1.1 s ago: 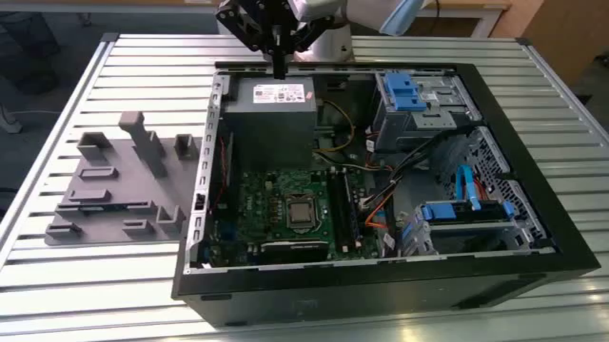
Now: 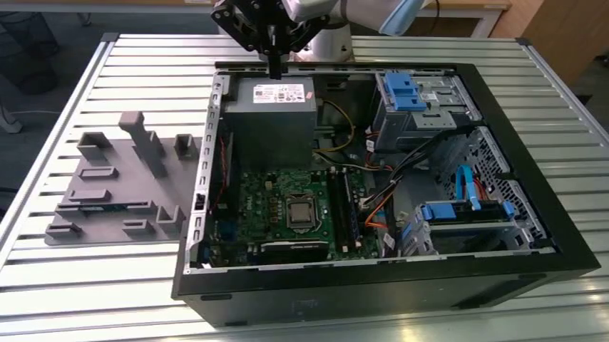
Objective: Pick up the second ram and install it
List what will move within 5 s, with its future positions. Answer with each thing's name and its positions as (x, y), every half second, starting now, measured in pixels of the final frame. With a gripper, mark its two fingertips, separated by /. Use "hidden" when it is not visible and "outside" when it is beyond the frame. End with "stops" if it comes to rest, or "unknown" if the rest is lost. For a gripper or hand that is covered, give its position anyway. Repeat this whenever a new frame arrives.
gripper: (277, 82)/(277, 82) (276, 82)/(276, 82) (274, 82)/(273, 82) (270, 82)/(270, 82) (259, 82)/(258, 82) (243, 83)/(242, 83) (242, 83)/(242, 83) (241, 83)/(241, 83) (240, 83)/(240, 83) (237, 83)/(236, 83) (234, 83)/(233, 83)

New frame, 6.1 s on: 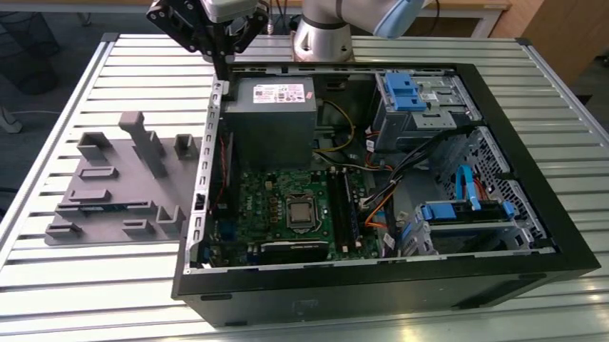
gripper: (227, 83)/(227, 83) (226, 83)/(225, 83) (224, 83)/(224, 83) (222, 83)/(222, 83) (220, 83)/(220, 83) (218, 83)/(218, 83) (217, 83)/(216, 83) (215, 83)/(215, 83) stops

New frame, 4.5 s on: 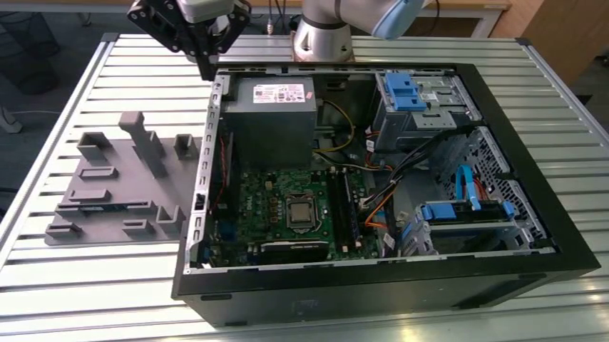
gripper: (212, 83)/(212, 83) (211, 83)/(210, 83) (209, 83)/(209, 83) (208, 83)/(208, 83) (207, 83)/(206, 83) (206, 83)/(205, 83) (204, 83)/(204, 83) (204, 83)/(203, 83) (202, 83)/(201, 83) stops

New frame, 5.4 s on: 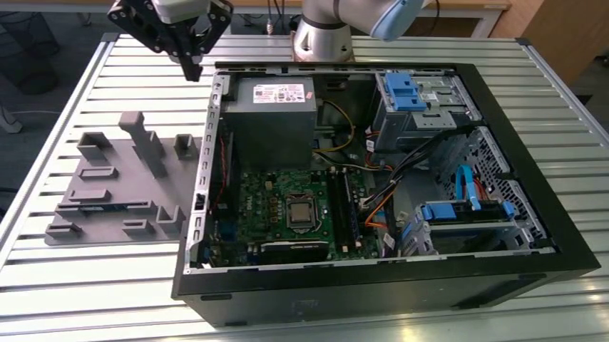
gripper: (197, 84)/(197, 84) (196, 84)/(196, 84) (196, 84)/(195, 84) (192, 84)/(192, 84) (191, 84)/(190, 84) (188, 85)/(187, 85) (185, 85)/(185, 85) (183, 85)/(183, 85) stops

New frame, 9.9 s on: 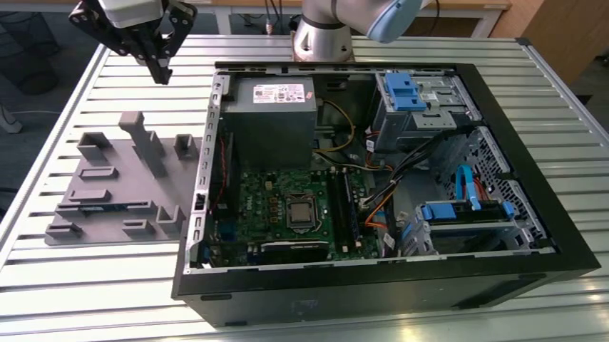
gripper: (166, 86)/(166, 86) (161, 86)/(161, 86) (160, 87)/(159, 87) (159, 87)/(159, 87) (158, 87)/(157, 87) (156, 87)/(155, 87) (155, 87)/(154, 87) (153, 87)/(153, 87) (152, 87)/(152, 87) (149, 87)/(148, 87) (143, 87)/(142, 87)

